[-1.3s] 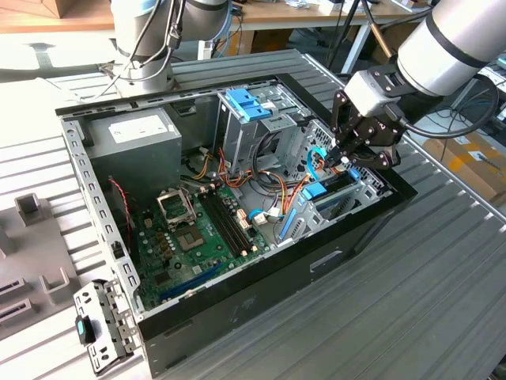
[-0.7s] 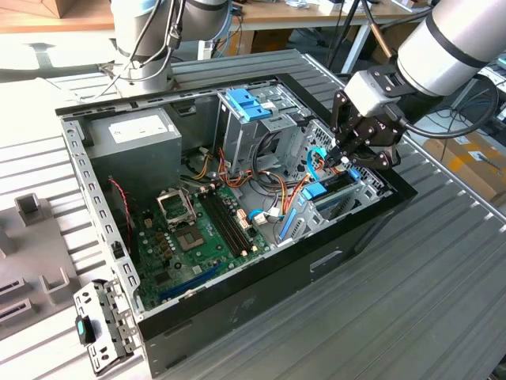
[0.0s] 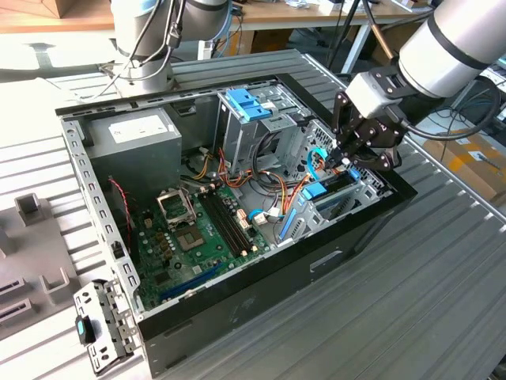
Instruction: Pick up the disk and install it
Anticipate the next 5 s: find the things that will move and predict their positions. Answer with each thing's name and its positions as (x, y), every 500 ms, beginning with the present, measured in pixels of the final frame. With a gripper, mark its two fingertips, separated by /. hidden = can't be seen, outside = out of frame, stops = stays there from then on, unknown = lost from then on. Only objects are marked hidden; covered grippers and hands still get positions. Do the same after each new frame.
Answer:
gripper: (332, 159)/(334, 163) (337, 164)/(339, 168) (339, 167)/(341, 171) (338, 169)/(341, 173) (338, 171)/(340, 175) (337, 173)/(339, 177) (337, 174)/(339, 178) (337, 174)/(340, 178) (335, 171)/(342, 182) stops

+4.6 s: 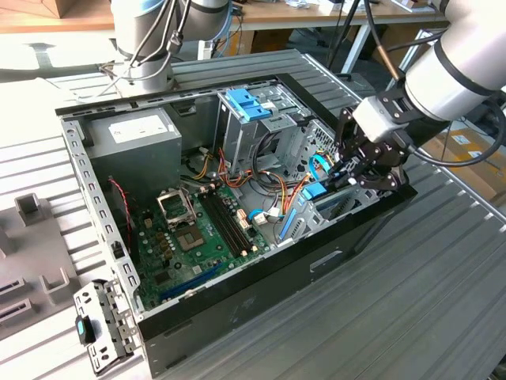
gripper: (335, 171)/(342, 182) (332, 168)/(339, 179) (330, 166)/(336, 177) (331, 164)/(338, 175) (333, 160)/(340, 171) (335, 163)/(337, 167) (337, 175)/(337, 176) (338, 176)/(338, 176) (343, 169)/(343, 169) (347, 165)/(348, 165) (355, 158)/(355, 158)

